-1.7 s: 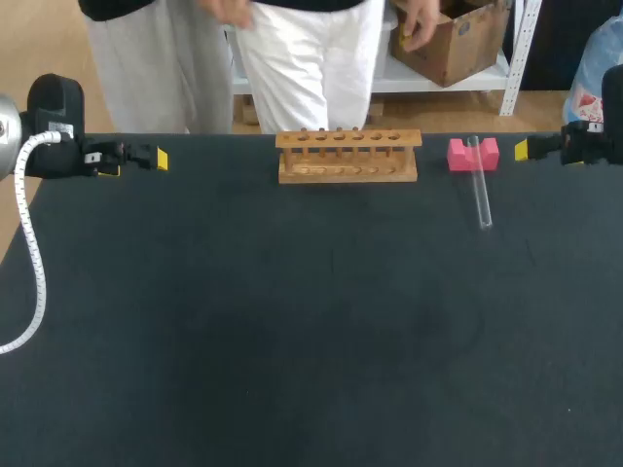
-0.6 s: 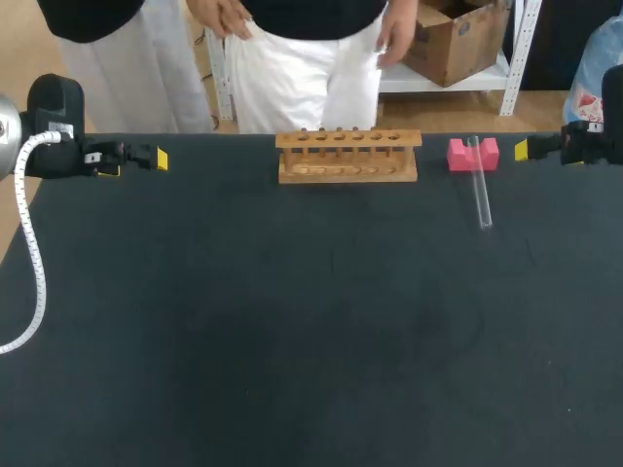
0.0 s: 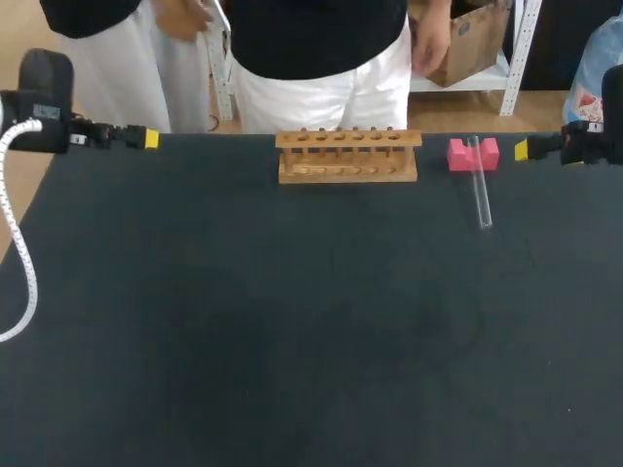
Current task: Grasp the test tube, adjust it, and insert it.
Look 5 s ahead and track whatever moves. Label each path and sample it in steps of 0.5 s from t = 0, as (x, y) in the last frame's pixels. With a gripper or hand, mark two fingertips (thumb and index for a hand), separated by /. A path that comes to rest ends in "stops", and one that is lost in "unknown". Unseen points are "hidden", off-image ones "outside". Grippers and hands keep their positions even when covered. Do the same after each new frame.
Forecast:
hand on the right: (416, 66)/(419, 76) (364, 63)/(366, 75) (312, 59)/(314, 74) (249, 61)/(251, 78) (139, 81)/(144, 99) (83, 66)/(97, 87) outside outside outside outside outside
robot's left gripper: (113, 133)/(153, 140) (134, 108)/(160, 128) (167, 118)/(176, 144) (194, 125)/(206, 151) (198, 124)/(212, 151) stops
robot's right gripper: (520, 155)/(564, 159) (520, 155)/(564, 159) (520, 155)/(564, 159) (520, 155)/(564, 159) (520, 155)/(564, 159) (517, 139)/(564, 134) (487, 123)/(544, 115) (480, 138)/(538, 128) (484, 141)/(545, 131) (482, 142)/(544, 131) (467, 148)/(528, 140)

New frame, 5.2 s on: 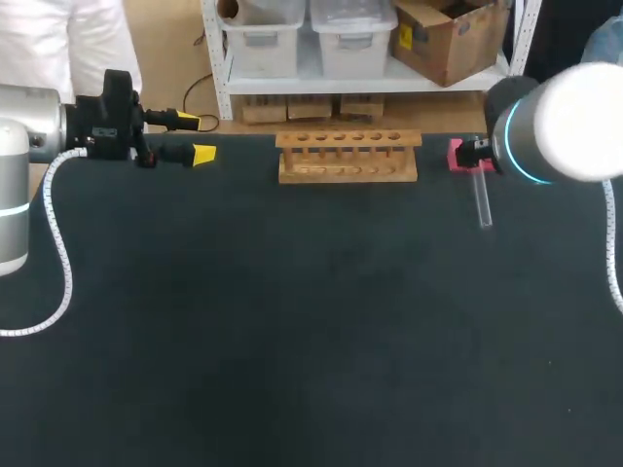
clear glass test tube: (480, 182) (480, 182) (480, 182) (480, 182) (480, 182) (480, 182) (482, 182) (483, 182) (482, 176) (482, 165) hidden
robot's right gripper: (471, 157)/(529, 146) (455, 168)/(511, 162) (460, 172)/(513, 168) (458, 177)/(509, 173) (465, 176)/(502, 173) (469, 176)/(492, 174) (472, 176)/(488, 175) (474, 174)/(486, 173) (474, 169)/(486, 169) (478, 154)/(490, 155) (476, 138)/(489, 138)

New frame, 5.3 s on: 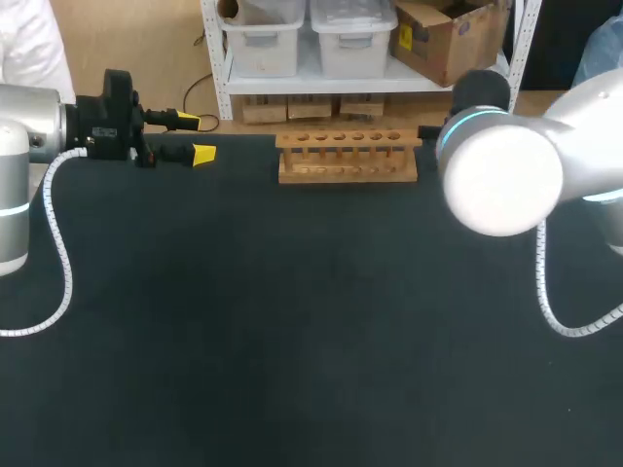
clear glass test tube: hidden hidden hidden (379, 142) (375, 147) (371, 152) (368, 155) (368, 158) (367, 165) (366, 174) (367, 170)
robot's right gripper: (461, 125)/(474, 126) (422, 105)/(435, 105) (388, 120)/(401, 120) (371, 139)/(384, 140) (372, 144)/(385, 144) (365, 146)/(377, 147) (361, 150)/(373, 151) (360, 153)/(372, 154) (361, 158)/(373, 158) stops

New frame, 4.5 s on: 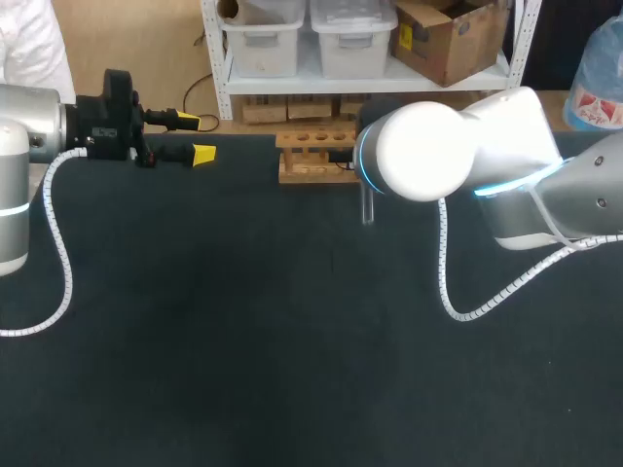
clear glass test tube: (366, 174) (367, 170) (368, 166) (375, 168) (375, 170) (375, 169) (380, 154) (388, 117) (394, 82) (393, 67) (390, 57)
robot's right gripper: (361, 160)/(373, 160) (362, 162)/(373, 162) (363, 152)/(375, 153) (372, 156)/(383, 157) (371, 156)/(382, 156) (370, 158)/(382, 158) (373, 141)/(385, 142) (386, 109)/(399, 110) (391, 85)/(404, 85) (389, 65)/(403, 65) (384, 52)/(397, 53)

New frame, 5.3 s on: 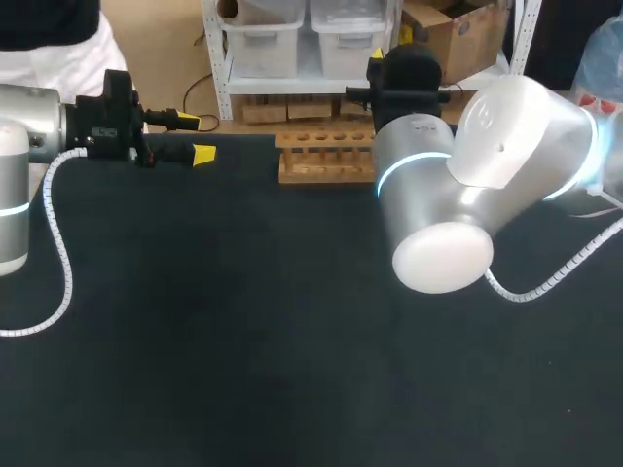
clear glass test tube: (387, 52) (390, 55) (393, 59) (392, 59) (391, 59) (391, 59) (391, 61) (383, 77) (370, 111) (364, 135) (364, 150)
hand on the right: outside outside (363, 18)/(400, 9) (356, 21)/(396, 9) (351, 26)/(393, 10) (349, 26)/(385, 2) (345, 7)/(375, 0) outside outside outside outside
robot's right gripper: (382, 54)/(395, 55) (387, 67)/(401, 67) (388, 66)/(401, 66) (387, 66)/(401, 66) (387, 67)/(401, 66) (387, 66)/(401, 66) (387, 66)/(401, 66) (381, 80)/(394, 79) (367, 110)/(380, 110) (361, 135)/(374, 135) (362, 143)/(374, 143)

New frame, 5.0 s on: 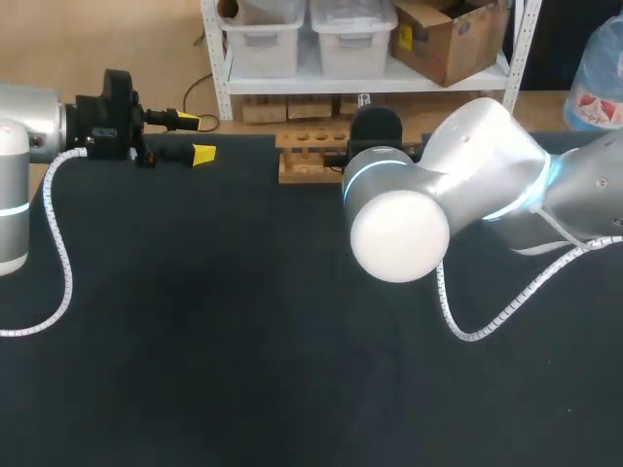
clear glass test tube: (364, 150) (366, 155) (368, 159) (368, 161) (368, 163) (368, 165) (376, 153) (377, 132) (381, 109) (389, 74) (392, 44)
robot's right gripper: (362, 143)/(374, 143) (365, 146)/(377, 145) (366, 150)/(377, 150) (364, 153)/(376, 153) (366, 157)/(378, 157) (365, 157)/(377, 156) (369, 138)/(382, 138) (376, 129)/(388, 129) (376, 109)/(389, 109) (386, 77)/(399, 77) (387, 41)/(401, 42)

